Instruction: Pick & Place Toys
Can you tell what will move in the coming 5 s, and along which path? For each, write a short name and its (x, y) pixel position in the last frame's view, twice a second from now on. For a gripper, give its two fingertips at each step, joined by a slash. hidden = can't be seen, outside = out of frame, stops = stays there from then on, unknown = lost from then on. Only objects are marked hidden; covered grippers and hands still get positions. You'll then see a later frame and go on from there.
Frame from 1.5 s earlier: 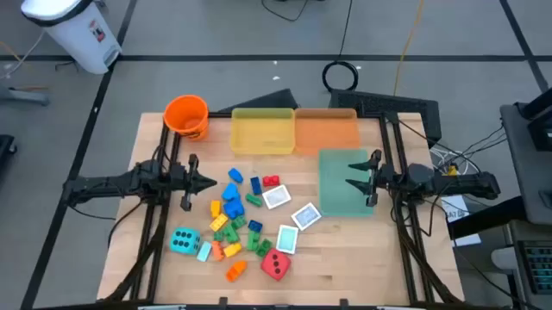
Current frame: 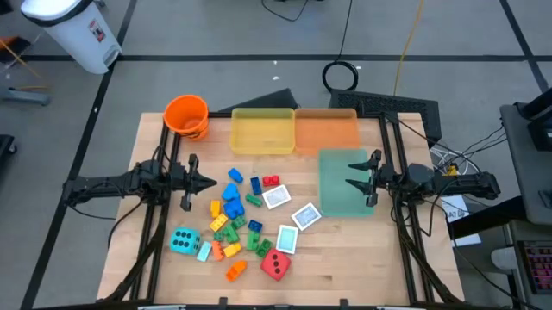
robot's right gripper: (345, 180)/(347, 169) (345, 180)/(347, 169) (345, 180)/(347, 169) (345, 180)/(347, 169) (345, 180)/(347, 169) (345, 180)/(347, 169) (345, 180)/(347, 169) (350, 177)/(350, 166) (355, 158)/(357, 150) (322, 190)/(320, 171) (310, 221)/(302, 202)

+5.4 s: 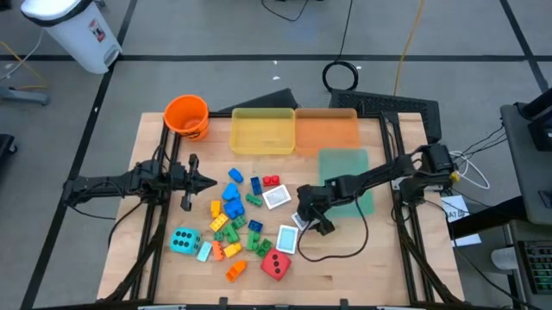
grey-backed card deck: (306, 216) (307, 210) (308, 203) (326, 187) (348, 170) (348, 168) stops
robot's right gripper: (307, 228)/(298, 211) (306, 223)/(299, 210) (302, 220)/(295, 205) (332, 190)/(333, 175) (344, 179)/(348, 166) (341, 173)/(348, 157) (338, 214)/(336, 195) (350, 220)/(350, 205) (364, 211)/(364, 208) (360, 213)/(361, 209) (355, 221)/(355, 206)

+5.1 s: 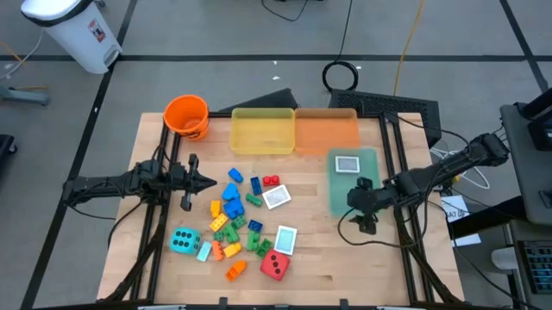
robot's left gripper: (217, 183)/(217, 184) (217, 183)/(217, 184) (215, 180)/(215, 181) (207, 174)/(207, 175) (208, 174)/(208, 175) (215, 160)/(214, 164) (239, 157)/(239, 172) (272, 185)/(278, 202) (274, 192)/(279, 209) (274, 180)/(280, 198) (272, 189)/(278, 205)
robot's right gripper: (348, 219)/(347, 204) (321, 206)/(319, 188) (343, 189)/(342, 174) (349, 183)/(349, 168) (349, 183)/(349, 168) (348, 183)/(349, 168) (348, 183)/(349, 168) (348, 183)/(349, 168) stops

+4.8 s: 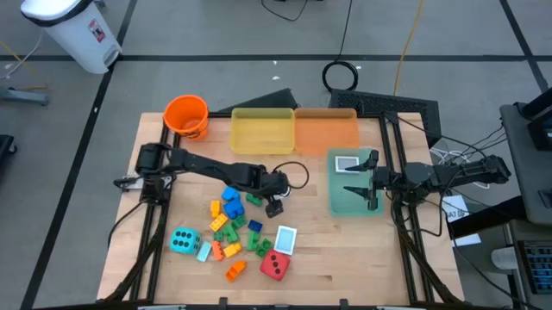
white card deck: (278, 191) hidden hidden (282, 192) (282, 191) (282, 191) (282, 191) (282, 190) (285, 178) (294, 165) (303, 163)
robot's left gripper: (271, 188)/(278, 204) (271, 181)/(277, 197) (276, 191)/(278, 209) (274, 186)/(282, 202) (264, 180)/(271, 197) (274, 187)/(281, 204) (273, 187)/(279, 204) (275, 186)/(281, 203) (280, 167)/(285, 183) (293, 158)/(295, 174) (292, 157)/(295, 172)
robot's right gripper: (345, 185)/(345, 171) (344, 186)/(345, 171) (344, 186)/(344, 172) (344, 186)/(344, 172) (342, 187)/(342, 173) (341, 188)/(342, 173) (341, 188)/(342, 173) (341, 188)/(342, 174) (341, 182)/(342, 168) (321, 174)/(322, 164) (298, 174)/(299, 165)

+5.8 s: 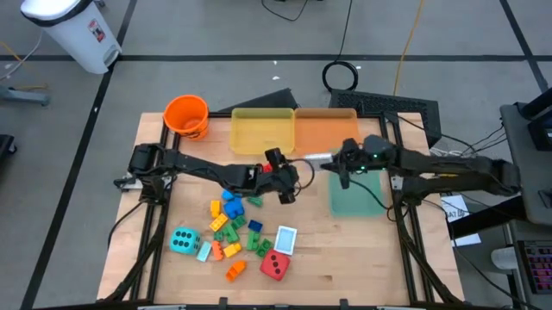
white card deck: (318, 161) (329, 162) (339, 163) (348, 166) stops
light blue card deck: (285, 240) (285, 240) (285, 240) (285, 240) (285, 240) (286, 240) (287, 230) (289, 206) (290, 200) (291, 200) (295, 195)
robot's left gripper: (294, 160)/(298, 176) (298, 161)/(302, 174) (298, 161)/(302, 174) (297, 162)/(301, 175) (294, 192)/(294, 205) (292, 232)/(287, 246) (292, 203)/(291, 216) (289, 188)/(293, 202) (296, 180)/(293, 202) (300, 192)/(289, 206) (300, 186)/(292, 201)
robot's right gripper: (323, 164)/(323, 163) (346, 168)/(347, 167) (342, 171)/(345, 168) (338, 169)/(342, 160) (331, 176)/(332, 165) stops

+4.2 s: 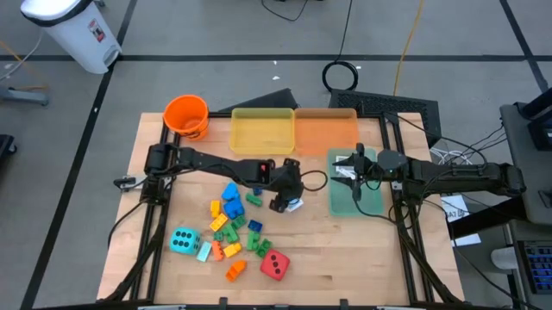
light blue card deck: (290, 200) (291, 200) (297, 194) (297, 194) (297, 194) (297, 193) (297, 192) (297, 191) (299, 177) (308, 164) (311, 162)
robot's left gripper: (301, 179)/(294, 198) (300, 192)/(287, 205) (299, 183)/(296, 199) (300, 179)/(299, 200) (303, 162)/(302, 183) (306, 172)/(297, 191) (301, 183)/(289, 199) (296, 183)/(288, 201) (294, 173)/(293, 189) (307, 151)/(308, 167) (309, 153)/(310, 170)
robot's right gripper: (332, 176)/(333, 166) (332, 177)/(333, 166) (332, 177)/(333, 166) (332, 177)/(333, 167) (332, 178)/(333, 167) (332, 178)/(333, 167) (332, 179)/(333, 168) (332, 179)/(333, 168) (332, 178)/(333, 169) (322, 172)/(324, 162) (312, 170)/(313, 165)

